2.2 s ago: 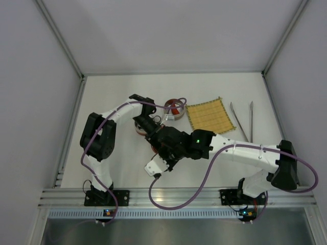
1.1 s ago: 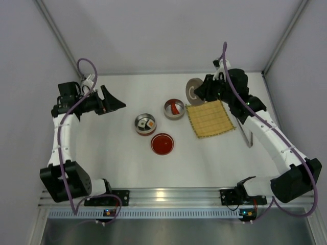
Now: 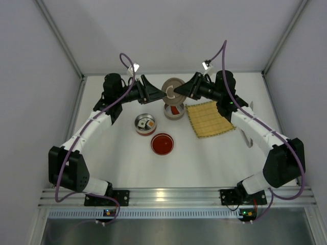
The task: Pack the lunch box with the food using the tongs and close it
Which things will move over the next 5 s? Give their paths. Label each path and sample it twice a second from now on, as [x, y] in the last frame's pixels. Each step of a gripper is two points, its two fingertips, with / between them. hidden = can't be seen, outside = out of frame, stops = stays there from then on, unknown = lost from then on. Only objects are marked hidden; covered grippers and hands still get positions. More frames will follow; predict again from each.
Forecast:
brown round lid: [174, 92] [170, 95] [172, 94] [173, 96] [175, 96] [177, 93] [176, 93] [175, 94] [174, 95] [175, 97] [177, 99]
robot's left gripper: [162, 97]/[166, 94] [164, 98]/[168, 95] [166, 97]/[167, 95] [168, 96]/[168, 96] [163, 96]/[165, 94] [161, 96]/[164, 93] [165, 98]/[169, 95] [169, 100]/[172, 98] stops

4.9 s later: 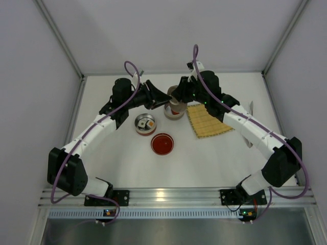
brown round lid: [177, 99] [175, 101] [174, 99] [174, 98] [167, 95] [157, 97] [147, 114] [146, 119] [145, 121] stops
robot's left gripper: [169, 100]/[172, 97] [169, 100]/[171, 98] [169, 100]/[171, 99] [169, 101]/[170, 100] [169, 100]/[169, 100] [153, 91]/[154, 91] [145, 115]/[146, 116] [144, 117]/[145, 117] [143, 119]/[144, 119] stops
robot's right gripper: [172, 93]/[175, 92] [169, 94]/[172, 94] [169, 92]/[172, 92] [169, 91]/[171, 91] [165, 92]/[175, 91] [194, 81]/[210, 80] [227, 96]/[243, 96] [224, 105]/[238, 104] [222, 109]/[236, 108] stops

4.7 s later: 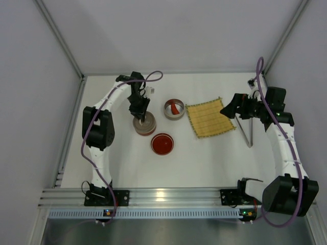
brown round lid: [144, 122] [144, 122] [144, 120] [146, 112] [152, 105] [168, 104] [172, 103] [174, 103] [173, 99] [174, 105] [174, 106]
robot's left gripper: [142, 121]/[144, 121] [141, 121]/[144, 121] [141, 122]/[143, 123] [143, 122]/[143, 122] [151, 107]/[151, 107] [166, 106]/[167, 106] [172, 104]/[172, 104] [172, 104]/[172, 105] [170, 101]/[171, 101] [171, 107]/[172, 107] [172, 107]/[172, 108]
robot's right gripper: [221, 111]/[235, 110] [221, 111]/[234, 110] [221, 111]/[234, 110] [221, 111]/[235, 110] [221, 111]/[235, 111] [222, 116]/[236, 115] [221, 118]/[236, 118] [221, 118]/[235, 118] [221, 119]/[235, 119] stops

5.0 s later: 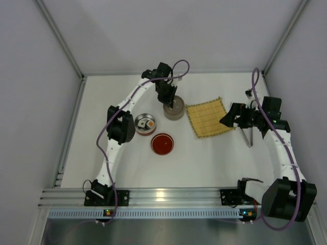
brown round lid: [174, 106] [174, 107] [169, 112] [162, 117] [162, 117] [162, 116] [160, 114] [163, 114] [165, 116] [163, 116] [160, 115]
brown container with sausage: [174, 109] [174, 110] [169, 115] [162, 119] [162, 119] [163, 119] [163, 119] [163, 119] [163, 119] [163, 119] [161, 118]
robot's left gripper: [172, 107]/[172, 108] [172, 107]/[173, 107] [165, 114]/[166, 114] [161, 115]/[161, 115] [162, 115]/[162, 115] [160, 117]/[160, 117] [158, 113]/[158, 113] [163, 113]/[163, 113] [163, 118]/[164, 118] [161, 117]/[162, 117] [159, 116]/[160, 116]

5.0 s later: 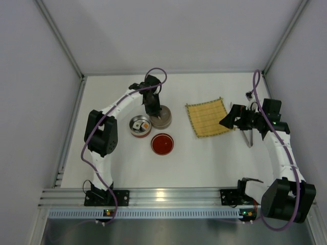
robot's left gripper: [159, 116]/[160, 116] [159, 116]/[160, 116] [160, 116]/[161, 116] [162, 116]/[162, 116] [162, 116]/[163, 116] [160, 111]/[168, 119] [163, 109]/[167, 112] [161, 107]/[161, 107] [166, 112]/[166, 112] [161, 111]/[161, 111] [159, 107]/[159, 107]

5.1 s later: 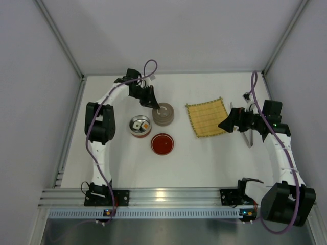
red round lid: [162, 144] [162, 144] [162, 144] [162, 144] [162, 144] [163, 144] [170, 121] [176, 112] [179, 108] [178, 109] [177, 113]
robot's left gripper: [159, 108]/[159, 108] [147, 106]/[155, 108] [127, 111]/[133, 109] [128, 117]/[134, 116] [128, 120]/[135, 119] [128, 121]/[135, 120] [128, 115]/[136, 115] [149, 110]/[158, 115] [158, 115]/[168, 123] [166, 114]/[175, 124] [167, 114]/[175, 122]
robot's right gripper: [219, 125]/[231, 123] [192, 148]/[195, 130] [180, 159]/[176, 145] [172, 155]/[168, 145] [169, 155]/[167, 153] [167, 154]/[167, 154] [169, 130]/[169, 130] [179, 111]/[180, 111] [179, 107]/[179, 107] [178, 109]/[178, 109] [177, 113]/[177, 113]

